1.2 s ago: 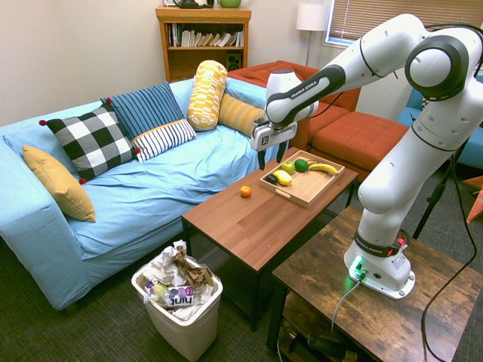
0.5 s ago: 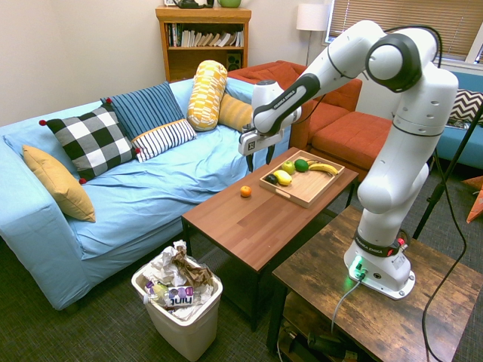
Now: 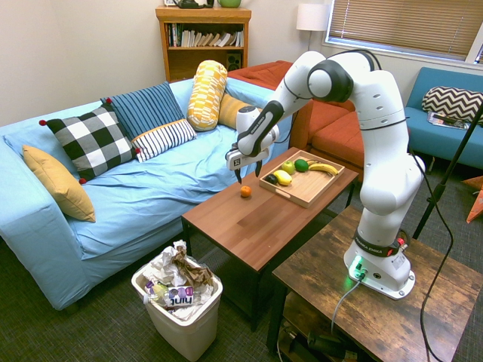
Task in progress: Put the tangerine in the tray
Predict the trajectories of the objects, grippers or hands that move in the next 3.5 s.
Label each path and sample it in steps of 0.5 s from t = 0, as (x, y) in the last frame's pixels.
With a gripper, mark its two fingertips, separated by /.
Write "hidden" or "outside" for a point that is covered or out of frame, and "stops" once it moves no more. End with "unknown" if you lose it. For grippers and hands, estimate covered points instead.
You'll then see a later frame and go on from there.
small orange tangerine: (245, 192) (245, 192) (245, 192) (245, 190) (260, 178) (302, 162) (304, 170) (306, 178)
robot gripper: (241, 183)/(257, 176) (238, 190)/(254, 184) (239, 194)/(253, 189) (241, 193)/(252, 188) (256, 181)/(265, 177) (298, 163)/(307, 161) (300, 171)/(310, 168) (302, 179)/(314, 175)

